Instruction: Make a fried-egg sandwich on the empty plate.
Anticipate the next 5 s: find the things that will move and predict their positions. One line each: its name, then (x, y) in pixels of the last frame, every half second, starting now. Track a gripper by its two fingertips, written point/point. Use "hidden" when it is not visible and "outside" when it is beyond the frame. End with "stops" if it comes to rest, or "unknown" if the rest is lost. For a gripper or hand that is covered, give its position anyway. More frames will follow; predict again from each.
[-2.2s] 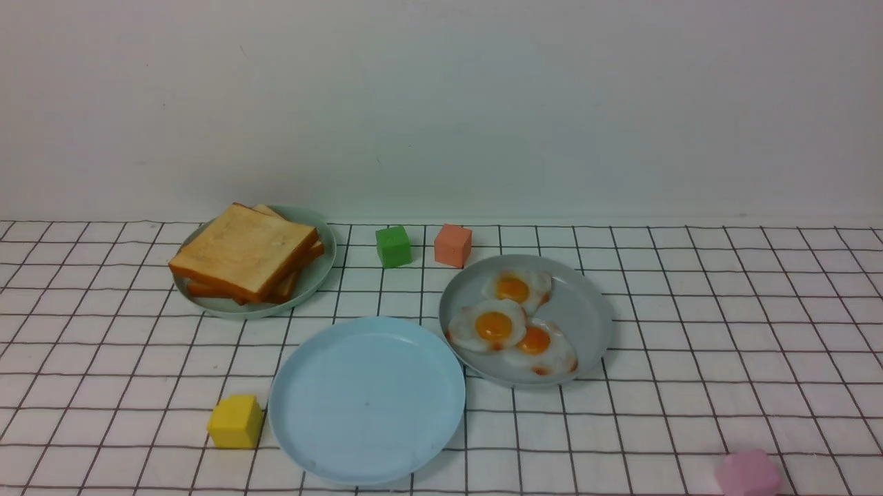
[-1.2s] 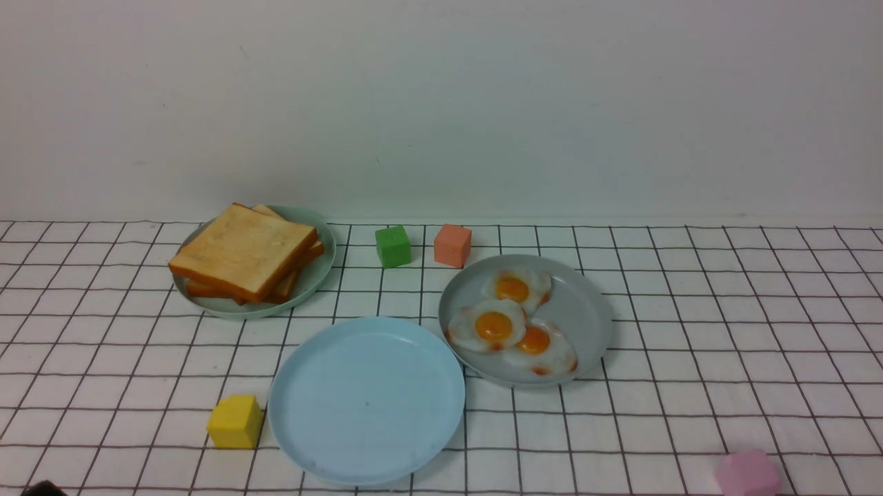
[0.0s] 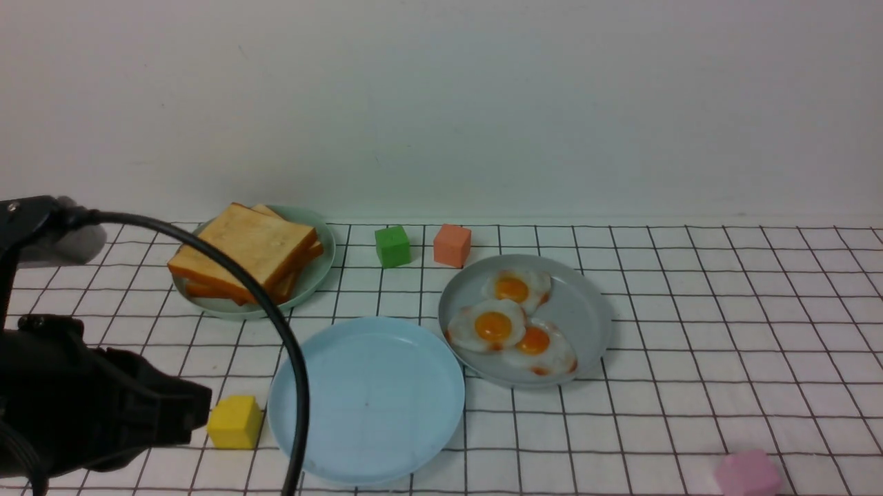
slice of toast: (243, 252) (243, 252) (243, 252) (243, 252) (243, 252) (281, 275) (345, 314) (372, 375) (374, 404) stops
robot's left gripper: (200, 405)/(201, 405) (218, 415)/(219, 415) (240, 276)/(241, 276) (256, 245)/(282, 255) (256, 257)/(291, 276) (267, 258)/(274, 262) (363, 315)/(366, 317) (393, 376)/(401, 385) (371, 372)/(406, 402) (288, 294)/(288, 294) (167, 449)/(167, 449)
robot's right gripper: outside outside outside outside outside outside outside outside outside (759, 340)/(767, 340) (564, 320)/(573, 318)

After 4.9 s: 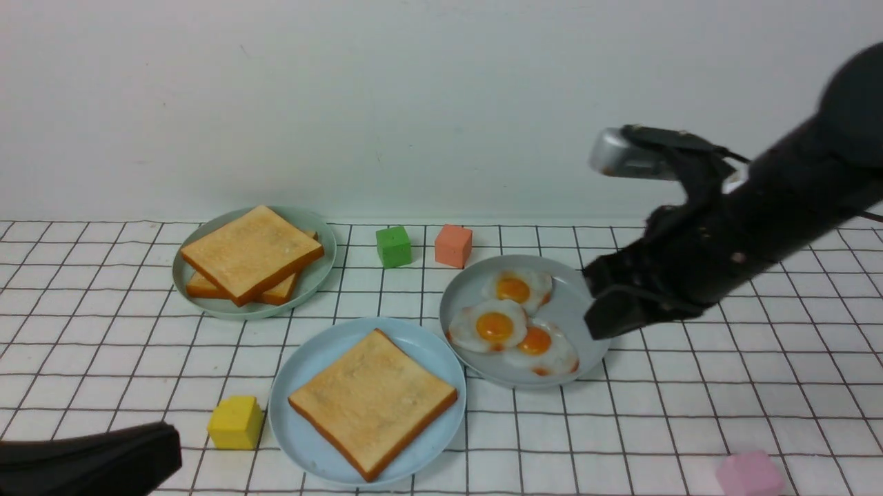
fried egg: (487, 327) (487, 327) (487, 327) (487, 327) (487, 327) (485, 330) (492, 332) (486, 274) (408, 327) (357, 381) (362, 401)
robot's left gripper: (175, 443)/(175, 443) (156, 398)/(156, 398) (159, 410)/(159, 410) (162, 420)/(162, 420) (162, 420)/(162, 420) (161, 419)/(162, 419) (161, 418)/(162, 419) (160, 424)/(162, 426) (150, 430)/(152, 431) (138, 422)/(140, 423) (135, 425)/(139, 427)
robot's right gripper: (593, 328)/(601, 327) (510, 299)/(542, 296) (492, 303)/(525, 298) (491, 307)/(523, 302) (495, 309)/(520, 306) (504, 305)/(515, 304) (513, 312)/(521, 310) (514, 231)/(521, 230) (391, 304)/(398, 304) (377, 345)/(383, 345) (399, 362)/(423, 362)

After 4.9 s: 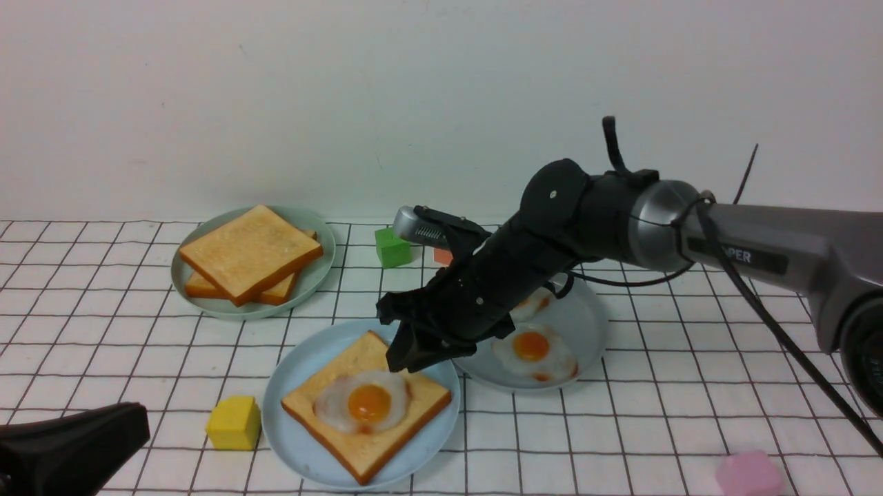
slice of toast: (252, 254) (252, 254) (252, 254) (252, 254) (252, 254) (252, 254) (248, 254) (329, 321) (352, 352) (356, 371) (359, 382)
robot's left gripper: (137, 422)/(140, 423) (150, 443)/(152, 444) (262, 385)/(262, 385) (254, 244)/(254, 244) (246, 251)/(263, 257) (250, 265)/(279, 286) (258, 267)/(270, 276) (335, 304)/(343, 310) (394, 368)/(400, 375) (381, 401)/(387, 408) (367, 405)/(387, 428)
robot's right gripper: (385, 362)/(400, 363) (549, 285)/(581, 277) (771, 282)/(782, 279) outside outside outside outside outside outside stops

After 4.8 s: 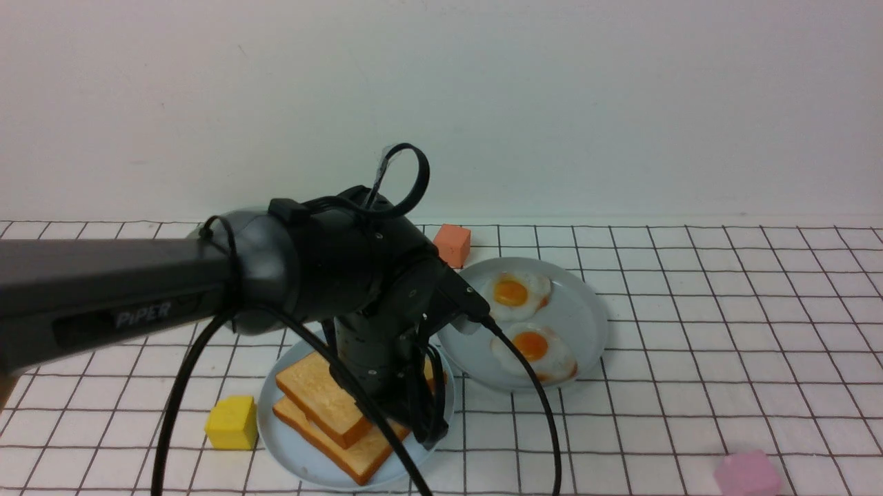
robot's left gripper: (374, 404)/(384, 416) (369, 388)/(400, 412) (264, 263)/(264, 263) (104, 452)/(104, 452) outside outside outside outside outside outside outside

